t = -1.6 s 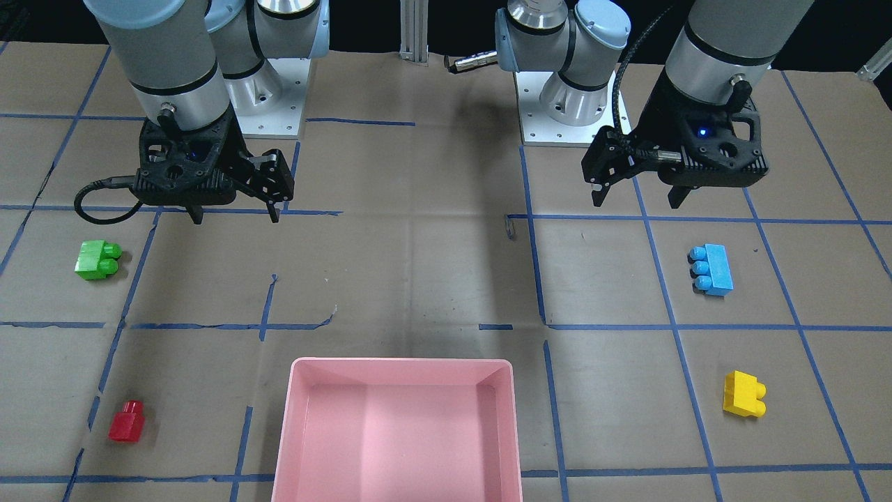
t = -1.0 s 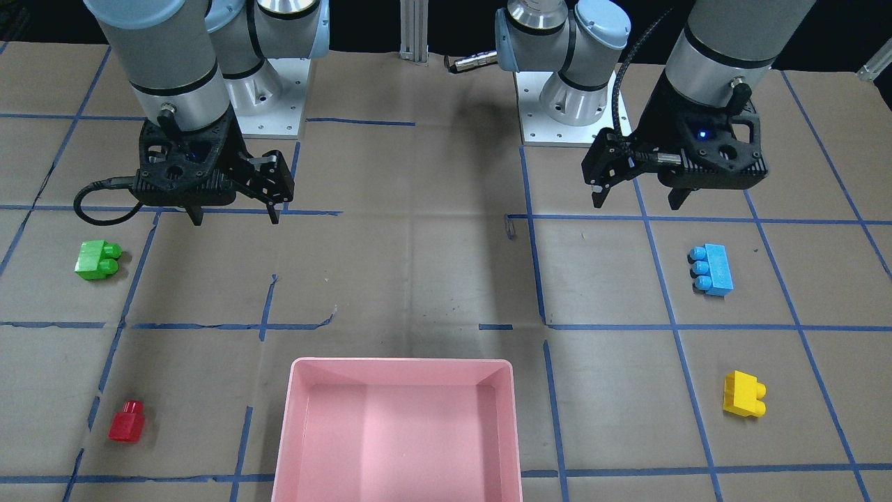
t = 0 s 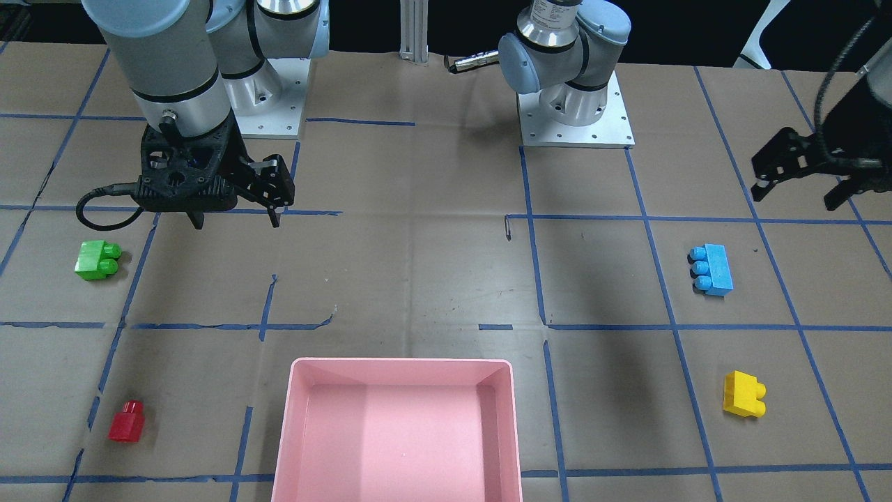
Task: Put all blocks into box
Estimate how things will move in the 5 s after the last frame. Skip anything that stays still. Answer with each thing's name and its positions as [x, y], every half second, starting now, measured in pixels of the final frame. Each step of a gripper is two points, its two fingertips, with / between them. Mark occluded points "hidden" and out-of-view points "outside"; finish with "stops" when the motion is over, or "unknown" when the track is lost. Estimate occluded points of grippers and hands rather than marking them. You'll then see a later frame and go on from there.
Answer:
blue block: [711, 269] [711, 269] [711, 269] [711, 269] [711, 269] [712, 269] [723, 269] [734, 268] [745, 268] [780, 288] [761, 327]
robot's left gripper: [815, 206]/[748, 198] [860, 201]/[799, 188] [816, 235]/[763, 229] [770, 262]/[724, 258] [743, 273]/[700, 268] [733, 284]/[692, 276] [724, 282]/[689, 275] [715, 278]/[688, 273] [755, 277]/[725, 273] [829, 272]/[790, 269] [787, 344]/[745, 345]
robot's right gripper: [276, 224]/[207, 225] [246, 229]/[175, 233] [166, 234]/[92, 242] [111, 245]/[38, 252] [86, 256]/[22, 258] [98, 252]/[41, 250] [105, 251]/[51, 250] [126, 252]/[74, 256] [126, 259]/[74, 265] stops

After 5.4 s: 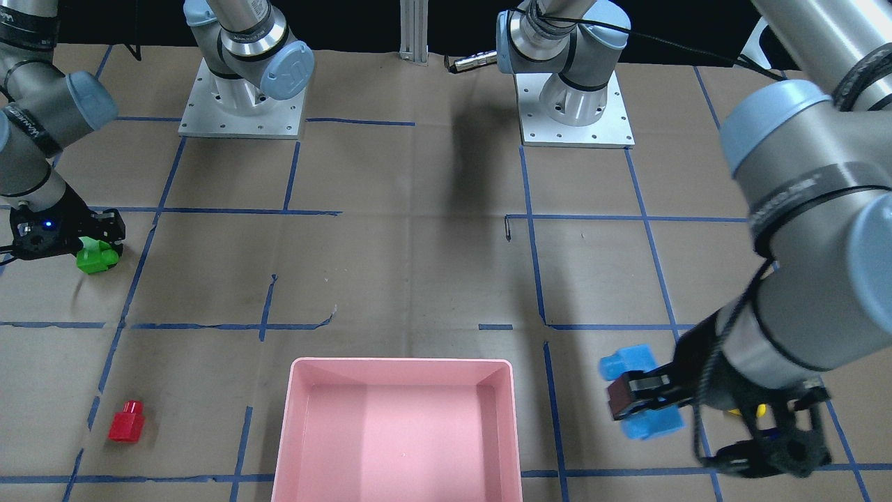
green block: [96, 255] [47, 253] [40, 258] [59, 268] [157, 293] [266, 319] [327, 373] [375, 434] [384, 458] [376, 467] [374, 470]
blue block: [641, 392] [505, 432] [457, 454] [467, 463] stops
yellow block: [744, 395] [744, 395] [744, 395] [744, 395] [744, 395] [744, 395] [744, 395] [744, 395] [744, 395] [744, 395] [771, 393]
robot's left gripper: [656, 402]/[612, 409] [510, 442]/[465, 452] [473, 448]/[429, 457] [527, 427]/[458, 442] [700, 392]/[627, 404] [847, 375]/[772, 373] outside/[829, 366] [841, 423]/[781, 395] [793, 415]/[741, 392] [765, 406]/[719, 385] [762, 408]/[726, 392]
robot's right gripper: [117, 251]/[83, 257] [73, 243]/[33, 251] [49, 256]/outside [90, 266]/[38, 272] [157, 273]/[106, 275] [292, 301]/[245, 307] [393, 380]/[349, 392] [412, 410]/[369, 426] [416, 408]/[353, 434] [367, 408]/[299, 435] [230, 387]/[152, 414]

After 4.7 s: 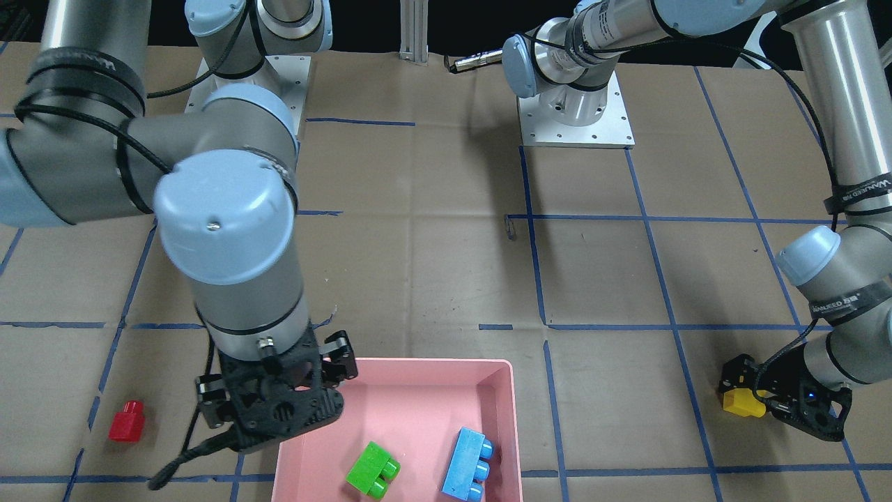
yellow block: [744, 395] [787, 391] [793, 390] [698, 393] [603, 396] [520, 423] [446, 453] [434, 447] [422, 441] [410, 435] [410, 435]
red block: [127, 423] [127, 423] [127, 423] [127, 423] [127, 423] [127, 423] [126, 423] [116, 425] [105, 427] [95, 429] [224, 453]
robot's left gripper: [761, 405]/[719, 386] [772, 409]/[739, 395] [854, 383]/[813, 369] [845, 372]/[802, 366] [651, 384]/[608, 391] [488, 422]/[447, 431] [477, 436]/[429, 447] [511, 422]/[446, 435] [616, 344]/[546, 351] [661, 253]/[592, 255] [670, 229]/[600, 230]
robot's right gripper: [328, 399]/[254, 426] [188, 378]/[113, 404] [132, 375]/[72, 393] [138, 390]/[83, 405] [143, 405]/[93, 417] [150, 411]/[105, 418] [144, 421]/[99, 426] [148, 426]/[104, 431] [140, 427]/[115, 430] [117, 430]/[90, 434] [210, 453]/[180, 463]

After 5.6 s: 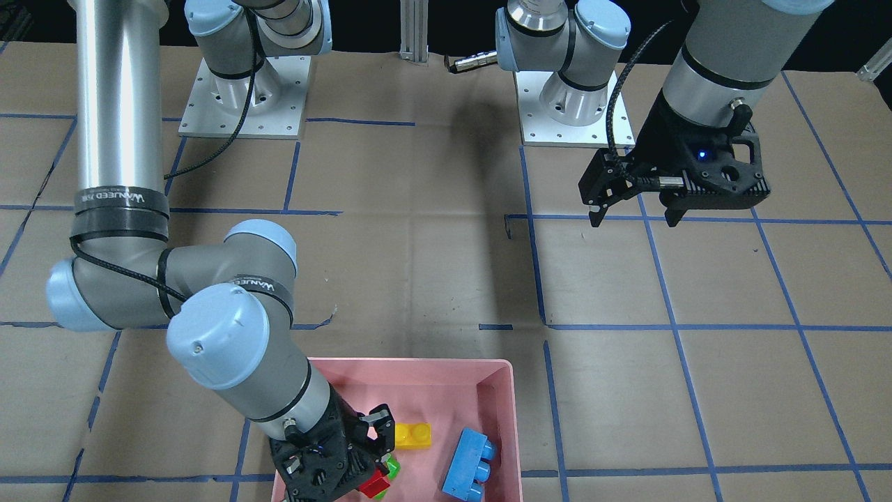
red block: [371, 480] [395, 490] [416, 498] [430, 500] [442, 501] stops
robot's right gripper: [382, 466]/[360, 480] [404, 443]/[358, 470] [407, 435]/[350, 467] [373, 375]/[310, 404] [317, 270]/[236, 297] [275, 185]/[201, 200] [244, 174]/[175, 180] [241, 162]/[173, 163] stops

